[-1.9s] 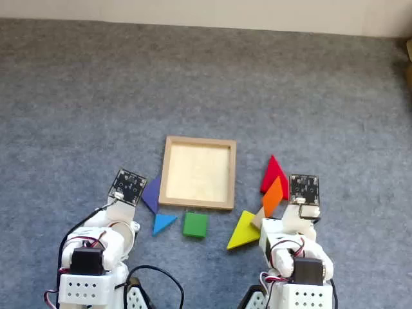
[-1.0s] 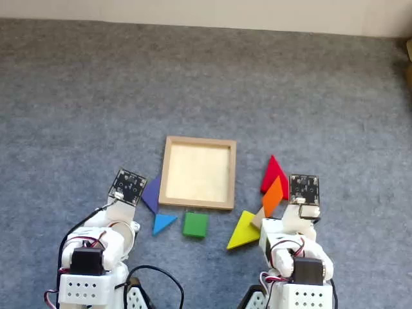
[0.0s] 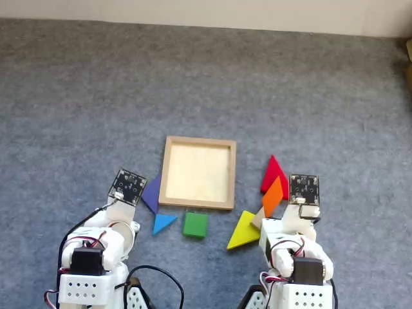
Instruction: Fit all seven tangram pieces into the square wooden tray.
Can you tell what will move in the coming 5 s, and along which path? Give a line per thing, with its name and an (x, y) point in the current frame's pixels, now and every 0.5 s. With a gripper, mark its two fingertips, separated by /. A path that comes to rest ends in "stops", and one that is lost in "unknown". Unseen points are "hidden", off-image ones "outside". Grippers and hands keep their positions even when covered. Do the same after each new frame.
orange parallelogram: (273, 196) (273, 196) (273, 196) (273, 196) (273, 196) (273, 196) (273, 196) (273, 192) hidden (195, 149) (213, 148)
right gripper: (282, 218)/(287, 218) (283, 215)/(289, 216) (293, 203)/(299, 204) (303, 187)/(311, 188) (296, 185)/(309, 186) (281, 190)/(299, 192) (266, 196)/(289, 198) (264, 193)/(283, 195) (247, 180)/(263, 177) (210, 165)/(225, 159) (210, 157)/(225, 150)

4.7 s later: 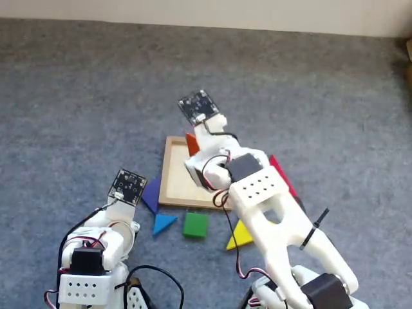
orange parallelogram: (195, 149) (224, 147) (254, 145) (256, 152) hidden hidden hidden (257, 151) (257, 151) (257, 151) hidden
large red triangle: (277, 182) (277, 182) (277, 182) (277, 182) (277, 182) (276, 182) (276, 181) (276, 181) (274, 180) (268, 179) (249, 178)
right gripper: (194, 160)/(209, 152) (221, 155)/(236, 149) (247, 150)/(263, 146) (251, 154)/(266, 149) (252, 168)/(274, 161) (257, 188)/(283, 176) (258, 192)/(285, 179) (259, 191)/(285, 180) (256, 190)/(284, 179) (249, 189)/(278, 178) (232, 185)/(259, 176)

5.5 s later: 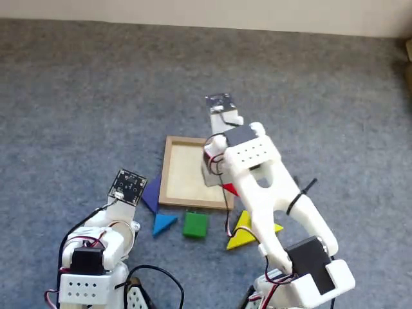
large red triangle: (230, 176) hidden (215, 170) (220, 169) (222, 173) (222, 172) (224, 173) (226, 175) (224, 175) stops
right gripper: (214, 180)/(240, 174) (199, 165)/(225, 161) (197, 170)/(224, 168) (202, 169)/(229, 167) (204, 174)/(231, 172) (204, 172)/(232, 170) (207, 173)/(234, 169) (210, 174)/(237, 169) (216, 179)/(242, 172) (221, 183)/(246, 175) (228, 175)/(254, 168)

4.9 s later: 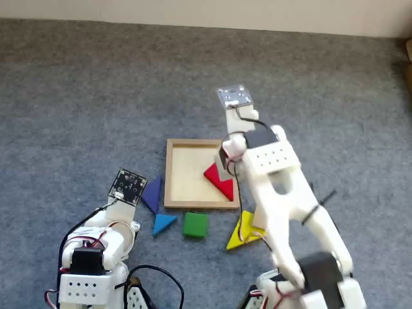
large yellow triangle: (251, 230) (251, 230) (251, 230) (251, 230) (251, 231) (250, 233) (268, 232) (283, 227) stops
right gripper: (227, 169)/(252, 163) (233, 196)/(259, 191) (250, 215)/(276, 212) (249, 216)/(274, 216) (244, 220)/(269, 221) (231, 231)/(259, 230) (244, 228)/(271, 229) (262, 213)/(286, 216) (267, 207)/(290, 211) (269, 209)/(292, 214) (273, 206)/(296, 211)

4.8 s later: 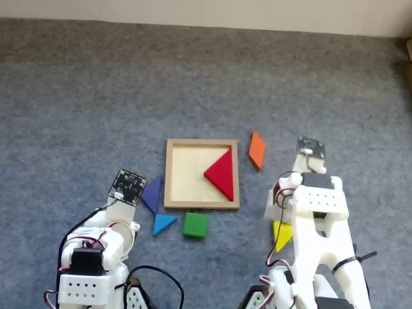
large yellow triangle: (285, 225) (285, 225) (285, 225) (285, 225) (285, 225) (285, 225) (285, 225) (285, 225) (285, 224) (286, 222) (289, 206)
right gripper: (270, 211)/(294, 216) (276, 198)/(299, 203) (280, 189)/(303, 196) (276, 194)/(298, 205) (268, 202)/(294, 219) (263, 209)/(295, 230) (264, 211)/(297, 232) (266, 211)/(296, 231) (268, 210)/(295, 230) (268, 209)/(294, 228) (273, 195)/(297, 211)

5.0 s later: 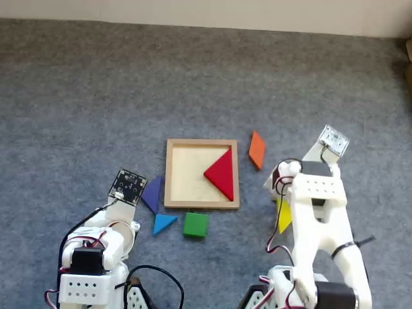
large yellow triangle: (289, 206) hidden hidden (251, 164) (256, 164) (257, 166) (256, 167) (255, 165) (239, 157) (217, 153) (203, 154)
right gripper: (273, 195)/(297, 211) (254, 192)/(281, 194) (240, 186)/(263, 173) (239, 172)/(258, 155) (246, 163)/(269, 154) (253, 163)/(275, 158) (249, 167)/(267, 162) (249, 169)/(263, 165) (234, 163)/(244, 157) (217, 160)/(222, 150) (206, 161)/(207, 149)

